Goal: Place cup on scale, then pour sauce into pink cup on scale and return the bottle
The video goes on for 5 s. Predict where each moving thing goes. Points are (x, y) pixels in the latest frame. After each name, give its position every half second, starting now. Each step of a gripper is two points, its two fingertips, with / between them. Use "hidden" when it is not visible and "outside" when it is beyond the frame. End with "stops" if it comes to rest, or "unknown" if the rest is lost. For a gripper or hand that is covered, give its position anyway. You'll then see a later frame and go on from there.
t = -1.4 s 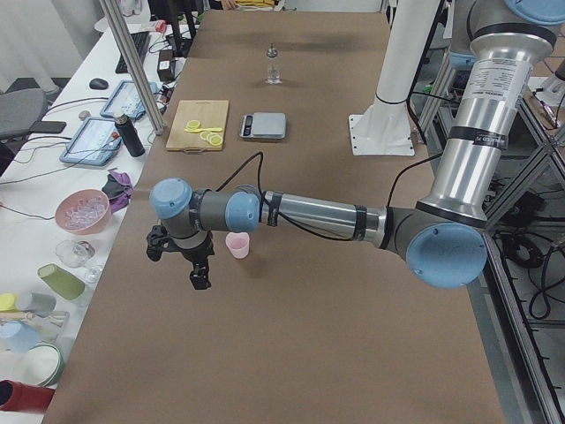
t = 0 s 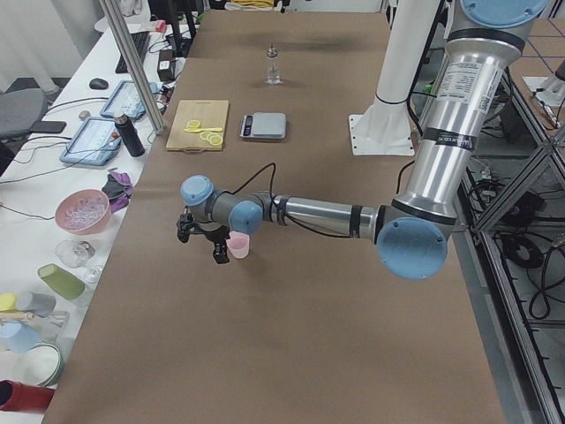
pink cup: (238, 245) (238, 245) (238, 245) (238, 245) (238, 245) (237, 234) (234, 210) (235, 178) (239, 151) (248, 132) (254, 120)
robot's left gripper: (226, 262)/(227, 241) (233, 258)/(234, 238) (237, 261)/(238, 247) (239, 258)/(239, 248) (240, 253)/(240, 251) (239, 248)/(239, 247) (233, 220)/(233, 219) (232, 186)/(232, 185) (240, 154)/(239, 153) (252, 131)/(252, 131) (259, 117)/(259, 117)
robot's right gripper: (283, 14)/(276, 9) (284, 21)/(274, 16) (287, 24)/(275, 22) (282, 24)/(269, 23) (276, 30)/(263, 28) (266, 42)/(254, 39) (263, 54)/(251, 51) (267, 57)/(255, 54) (275, 57)/(263, 56) (280, 59)/(267, 59) (281, 60)/(268, 60)

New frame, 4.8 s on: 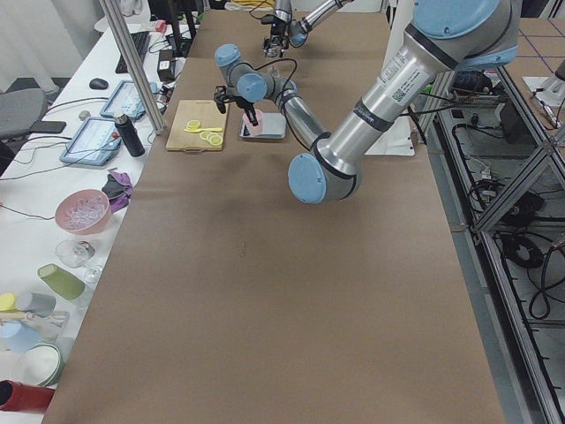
pink cup: (253, 123) (255, 116) (256, 110) (258, 107) (261, 107) stops
robot's left gripper: (258, 124)/(258, 123) (256, 113)/(256, 112) (258, 109)/(258, 109) (263, 110)/(263, 110) (267, 111)/(267, 110) (268, 110)/(268, 110) (267, 112)/(266, 110) (266, 113)/(261, 102) (263, 115)/(258, 104) (259, 124)/(254, 112) (254, 138)/(250, 124)
robot's right gripper: (281, 59)/(268, 60) (281, 61)/(268, 62) (282, 64)/(270, 65) (284, 68)/(271, 68) (284, 71)/(272, 72) (285, 70)/(271, 71) (282, 70)/(267, 68) (280, 70)/(265, 68) stops

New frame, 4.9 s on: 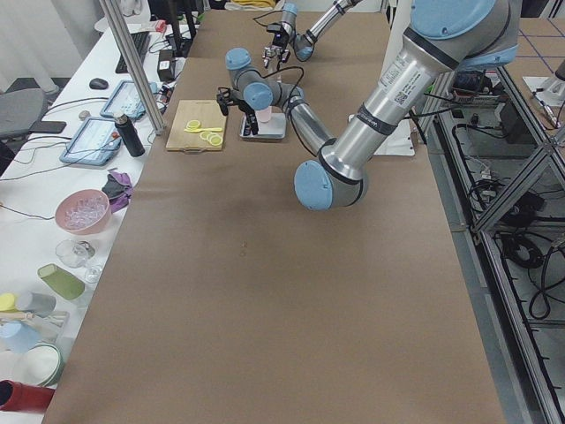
clear glass sauce bottle: (274, 66) (266, 61) (259, 57) (258, 57) (259, 61) (261, 67) (262, 72) stops
robot's left gripper: (256, 135)/(252, 122) (247, 151)/(246, 135) (234, 172)/(236, 153) (221, 208)/(227, 187) (223, 250)/(229, 226) (231, 280)/(237, 254) (238, 297)/(244, 270) stops
robot's right gripper: (277, 71)/(267, 70) (270, 66)/(260, 64) (263, 62)/(253, 60) (259, 63)/(249, 59) (261, 70)/(251, 66) (262, 76)/(252, 70) (264, 83)/(255, 75) (265, 85)/(255, 77) (266, 84)/(256, 76) (269, 84)/(258, 77) (271, 83)/(260, 76)

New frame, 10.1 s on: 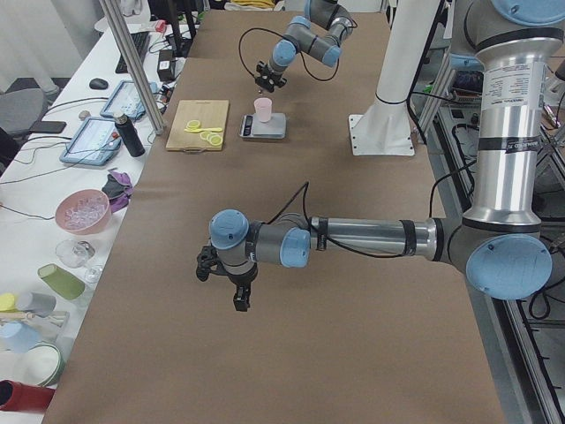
clear glass sauce bottle: (267, 79) (267, 78) (267, 77) (268, 77) (269, 78) (269, 79) (268, 75) (266, 71) (265, 67) (253, 56) (251, 50)
robot's left gripper: (246, 306)/(252, 276) (247, 306)/(252, 277) (247, 306)/(252, 277) (247, 306)/(252, 276) (245, 305)/(251, 275) (245, 306)/(250, 277) (241, 306)/(248, 276) (233, 303)/(242, 274) (231, 301)/(240, 272) (231, 299)/(241, 270) (231, 296)/(240, 267)
robot's right gripper: (274, 86)/(263, 79) (274, 84)/(263, 76) (275, 81)/(264, 73) (276, 80)/(265, 72) (277, 81)/(266, 73) (277, 81)/(266, 73) (276, 81)/(265, 73) (276, 81)/(265, 72) (269, 77)/(258, 68) (256, 69)/(246, 60) (249, 58)/(239, 49)

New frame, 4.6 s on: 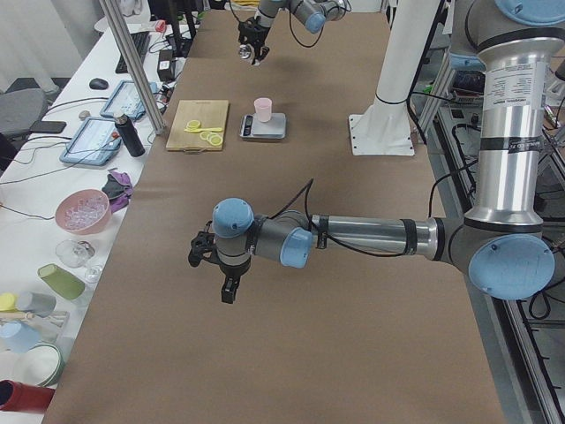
clear glass sauce bottle: (250, 54) (252, 49) (254, 44) (256, 39) (259, 37) (262, 34) (263, 33) (262, 32) (259, 32) (259, 36) (259, 38)
robot's right gripper: (253, 66)/(243, 57) (250, 56)/(240, 48) (256, 51)/(247, 44) (257, 49)/(249, 43) (259, 47)/(251, 41) (264, 42)/(257, 38) (266, 40)/(258, 35) (263, 40)/(256, 35) (260, 40)/(252, 36) (259, 43)/(252, 39) (262, 45)/(254, 42)

